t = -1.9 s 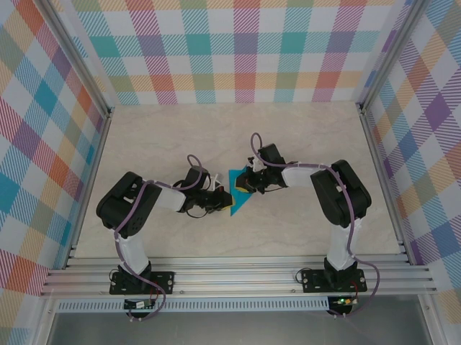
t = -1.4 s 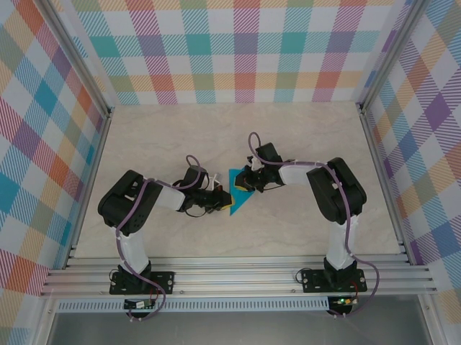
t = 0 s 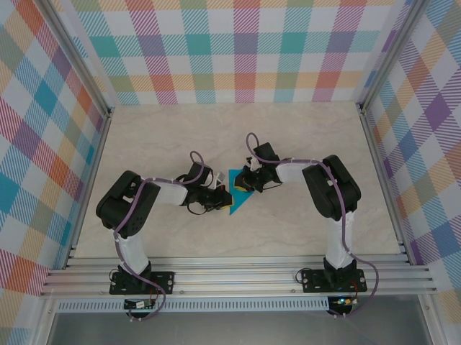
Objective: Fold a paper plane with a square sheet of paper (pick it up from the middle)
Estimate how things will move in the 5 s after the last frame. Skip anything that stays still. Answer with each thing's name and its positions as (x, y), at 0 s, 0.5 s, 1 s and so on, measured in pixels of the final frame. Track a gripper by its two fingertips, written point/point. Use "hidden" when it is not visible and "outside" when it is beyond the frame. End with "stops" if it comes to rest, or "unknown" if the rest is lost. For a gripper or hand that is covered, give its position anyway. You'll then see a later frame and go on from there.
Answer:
robot's left gripper: (233, 203)/(233, 203) (232, 203)/(232, 203) (232, 203)/(232, 203) (231, 204)/(232, 204) (231, 207)/(231, 206) (231, 207)/(231, 207) (231, 208)/(231, 208) (231, 211)/(232, 211) (231, 212)/(231, 212) (225, 216)/(228, 215) (235, 201)/(237, 199)

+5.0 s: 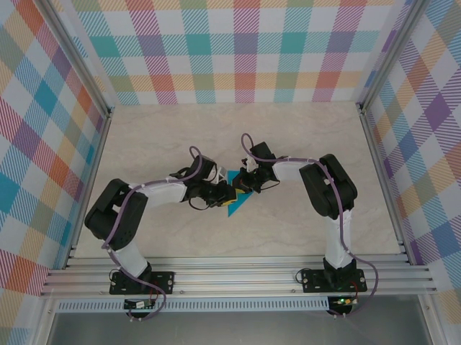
robot's left gripper: (235, 201)/(237, 199) (234, 207)/(237, 206) (232, 212)/(233, 211) (227, 218)/(229, 218) (229, 205)/(231, 204) (233, 201)/(234, 200) (231, 202)/(231, 202) stops
robot's right gripper: (232, 189)/(233, 190) (232, 189)/(233, 190) (232, 189)/(233, 190) (233, 189)/(233, 190) (232, 189)/(233, 190) (232, 189)/(233, 190) (236, 187)/(237, 187) (232, 186)/(232, 186) (235, 189)/(235, 189) (242, 180)/(242, 180) (244, 176)/(244, 176)

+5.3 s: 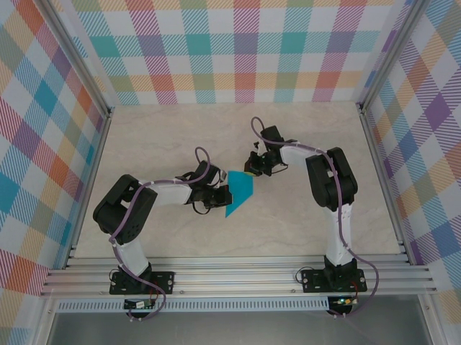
robot's right gripper: (246, 171)/(246, 171) (251, 164)/(251, 164) (240, 174)/(240, 174) (248, 169)/(248, 169) (242, 169)/(242, 169) (233, 191)/(233, 191) (236, 189)/(236, 189) (247, 172)/(247, 172) (244, 167)/(245, 167) (236, 185)/(236, 185) (236, 187)/(236, 187)

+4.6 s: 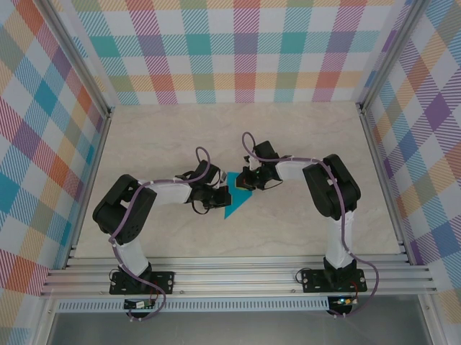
robot's left gripper: (230, 204)/(230, 204) (228, 203)/(229, 203) (233, 206)/(234, 206) (227, 217)/(228, 217) (218, 217)/(221, 217) (220, 196)/(228, 194) (221, 198)/(228, 196) stops
robot's right gripper: (236, 187)/(236, 187) (236, 187)/(236, 187) (236, 187)/(236, 187) (236, 187)/(236, 187) (236, 187)/(236, 187) (240, 178)/(245, 180) (247, 189)/(253, 192) (245, 191)/(251, 194) (247, 191)/(253, 194) (245, 192)/(251, 195) (236, 186)/(243, 191)

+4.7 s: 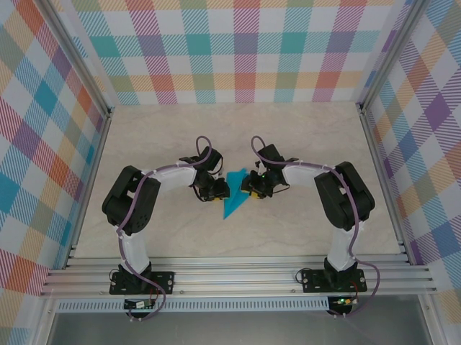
blue folded paper: (236, 190) (235, 190) (234, 189) (240, 184) (254, 181) (251, 194) (236, 199) stops
robot's left gripper: (222, 199)/(228, 198) (222, 198)/(226, 198) (222, 199)/(226, 198) (217, 197)/(222, 195) (191, 193)/(198, 191) (179, 192)/(188, 188) (182, 194)/(192, 189) (204, 201)/(214, 197) (211, 202)/(220, 197) (217, 201)/(227, 196) (220, 200)/(230, 195)
robot's right gripper: (242, 191)/(248, 194) (236, 187)/(243, 192) (233, 184)/(239, 188) (235, 183)/(235, 183) (264, 168)/(264, 168) (236, 193)/(240, 190) (229, 182)/(240, 181) (241, 198)/(242, 198) (247, 198)/(249, 199) (246, 196)/(249, 198) (248, 191)/(255, 194)

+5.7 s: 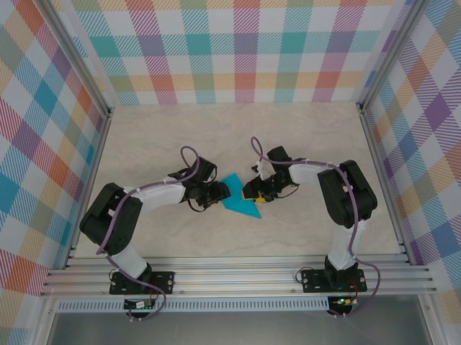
blue folded paper: (238, 196) (237, 196) (235, 188) (233, 182) (233, 185) (234, 190) stops
robot's left gripper: (218, 201)/(228, 196) (216, 199)/(226, 195) (211, 192)/(221, 185) (218, 188)/(226, 179) (222, 184)/(225, 181) (225, 191)/(226, 191) (227, 190)/(227, 190) (227, 190)/(228, 189) (227, 190)/(228, 189) (226, 189)/(228, 188) (212, 187)/(222, 179)
robot's right gripper: (243, 198)/(251, 200) (242, 201)/(246, 202) (241, 194)/(241, 194) (240, 188)/(240, 188) (240, 191)/(241, 192) (245, 194)/(252, 198) (240, 202)/(249, 199) (232, 215)/(241, 206) (236, 212)/(242, 206) (239, 209)/(241, 207) (243, 205)/(243, 205)

